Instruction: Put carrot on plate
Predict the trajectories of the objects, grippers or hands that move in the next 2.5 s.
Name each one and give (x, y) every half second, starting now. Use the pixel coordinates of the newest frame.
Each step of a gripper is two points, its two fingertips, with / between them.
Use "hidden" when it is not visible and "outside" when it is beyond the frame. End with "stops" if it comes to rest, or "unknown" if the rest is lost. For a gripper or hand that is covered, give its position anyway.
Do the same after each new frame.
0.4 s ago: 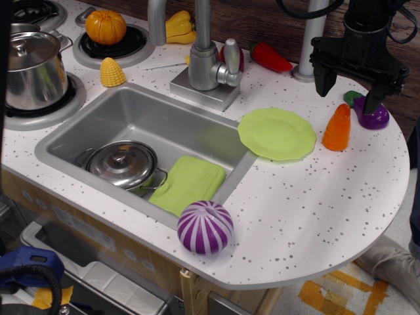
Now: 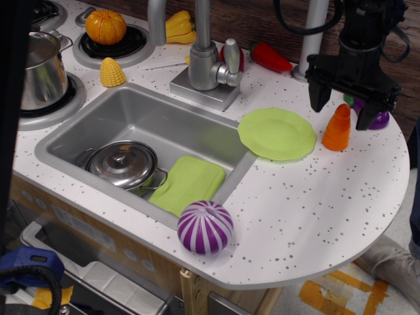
orange toy carrot: (337, 129) (339, 130) (339, 124) (331, 112) (289, 116) (280, 123)
black robot gripper: (317, 111)/(360, 129) (323, 123)/(356, 135) (326, 123)/(353, 132) (318, 108)/(345, 119) (276, 112)/(300, 123) (267, 120)/(291, 131)

